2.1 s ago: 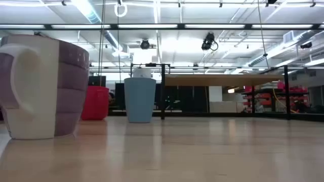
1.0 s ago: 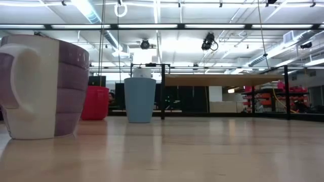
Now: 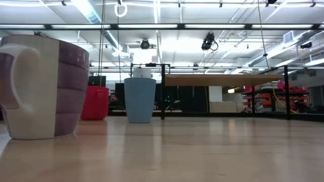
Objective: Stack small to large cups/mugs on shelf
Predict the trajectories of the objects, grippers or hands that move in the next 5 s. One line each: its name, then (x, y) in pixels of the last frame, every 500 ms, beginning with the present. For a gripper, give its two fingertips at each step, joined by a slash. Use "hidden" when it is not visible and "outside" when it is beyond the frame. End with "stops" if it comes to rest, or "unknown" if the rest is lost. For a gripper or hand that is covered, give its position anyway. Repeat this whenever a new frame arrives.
robot's left gripper: outside outside outside outside outside (82, 34)/(83, 25) (81, 59)/(84, 53) (81, 63)/(85, 59) (81, 73)/(85, 71) (85, 87)/(88, 86) (87, 92)/(91, 91)
robot's right gripper: outside outside outside outside outside (204, 1)/(204, 10) (190, 8)/(192, 15) (180, 20)/(183, 26) (177, 31)/(180, 36) (181, 28)/(183, 32) (182, 28)/(185, 33)

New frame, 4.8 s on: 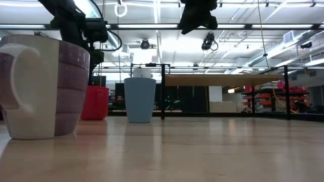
red mug: (94, 103) (94, 103) (115, 80) (137, 57) (160, 46) (176, 52) (178, 53) (180, 60) (181, 62) stops
robot's left gripper: (86, 92)/(90, 90) (88, 92)/(91, 91) (100, 80)/(100, 80) (127, 37)/(127, 37) (156, 38)/(156, 38) (169, 46)/(169, 46) (171, 45)/(171, 45) (173, 52)/(173, 52) (174, 56)/(174, 56) (174, 56)/(176, 54) (173, 51)/(175, 49)
robot's right gripper: (182, 28)/(185, 33) (183, 29)/(185, 33) (189, 32)/(192, 36) (204, 21)/(206, 25) (223, 21)/(226, 24) (225, 32)/(227, 34) (205, 47)/(206, 48) (196, 52)/(197, 53) (193, 57)/(193, 58) (193, 57)/(193, 58) (196, 60)/(197, 60)

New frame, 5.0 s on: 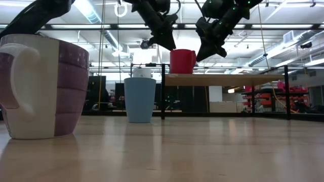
robot's left gripper: (173, 51)/(175, 49) (160, 49)/(162, 47) (166, 53)/(168, 51) (171, 57)/(173, 55) (163, 58)/(165, 56) (145, 25)/(147, 23) outside (114, 45)/(116, 44) (129, 62)/(132, 60) (128, 77)/(132, 76) (133, 83)/(138, 81)
robot's right gripper: (196, 60)/(197, 60) (194, 58)/(195, 58) (194, 57)/(194, 58) (191, 55)/(192, 55) (198, 57)/(198, 57) (221, 22)/(222, 23) (257, 11)/(257, 12) (273, 28)/(273, 30) (275, 48)/(276, 54) (267, 45)/(267, 51) (266, 45)/(267, 51)

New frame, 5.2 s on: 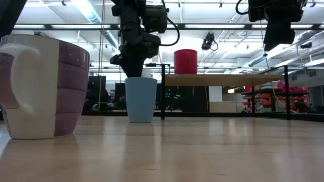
light blue cup: (141, 100) (141, 100) (143, 99) (153, 84) (169, 43) (182, 17) (194, 23) (205, 29) (213, 33) (216, 37) (221, 33)
robot's left gripper: (133, 84)/(138, 82) (133, 88)/(138, 86) (137, 91)/(141, 89) (149, 76)/(149, 76) (162, 34)/(162, 34) (169, 13)/(169, 13) (186, 20)/(186, 20) (192, 27)/(192, 27) (201, 35)/(201, 35) (200, 37)/(200, 37) (208, 34)/(208, 34)
robot's right gripper: (266, 44)/(266, 51) (263, 44)/(264, 50) (263, 44)/(264, 50) (263, 44)/(264, 50) (262, 45)/(263, 51) (249, 33)/(250, 38) (234, 34)/(235, 36) (230, 37)/(230, 37) (230, 44)/(230, 44) (232, 37)/(232, 37) (243, 21)/(244, 21)

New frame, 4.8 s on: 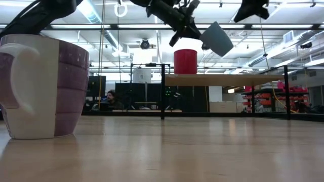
light blue cup: (217, 39) (219, 31) (198, 54) (203, 77) (221, 86) (218, 96) stops
robot's left gripper: (203, 38)/(203, 38) (205, 32)/(205, 32) (184, 42)/(184, 42) (194, 65)/(194, 65) (208, 77)/(208, 77) (205, 81)/(206, 81) (206, 80)/(208, 79) (205, 74)/(210, 71) (170, 54)/(173, 51) (159, 51)/(161, 48) (160, 50)/(162, 49)
robot's right gripper: (235, 23)/(235, 23) (260, 19)/(260, 19) (267, 22)/(267, 22) (279, 45)/(279, 45) (278, 59)/(278, 59) (278, 59)/(278, 59) (277, 58)/(278, 59) (277, 57)/(278, 59) (255, 21)/(255, 24) (237, 35)/(237, 39) (238, 33)/(238, 40)

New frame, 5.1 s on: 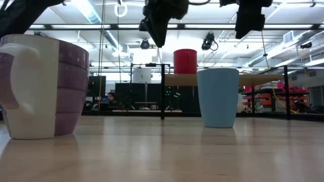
light blue cup: (218, 97) (218, 97) (218, 97) (218, 97) (219, 97) (222, 97) (236, 59) (217, 36) (216, 53) (214, 58) (213, 58)
robot's left gripper: (160, 48)/(161, 46) (147, 37)/(148, 36) (115, 47)/(117, 46) (100, 65)/(102, 64) (105, 67)/(106, 66) (108, 67)/(109, 66) (109, 66)/(109, 66) (110, 66)/(110, 66) stops
robot's right gripper: (238, 32)/(239, 39) (236, 38)/(238, 43) (230, 51)/(232, 57) (228, 67)/(230, 72) (225, 80)/(227, 83) (224, 82)/(224, 83) (236, 50)/(236, 50) (223, 29)/(223, 29) (221, 46)/(221, 46) (217, 51)/(217, 51) (217, 51)/(217, 51)

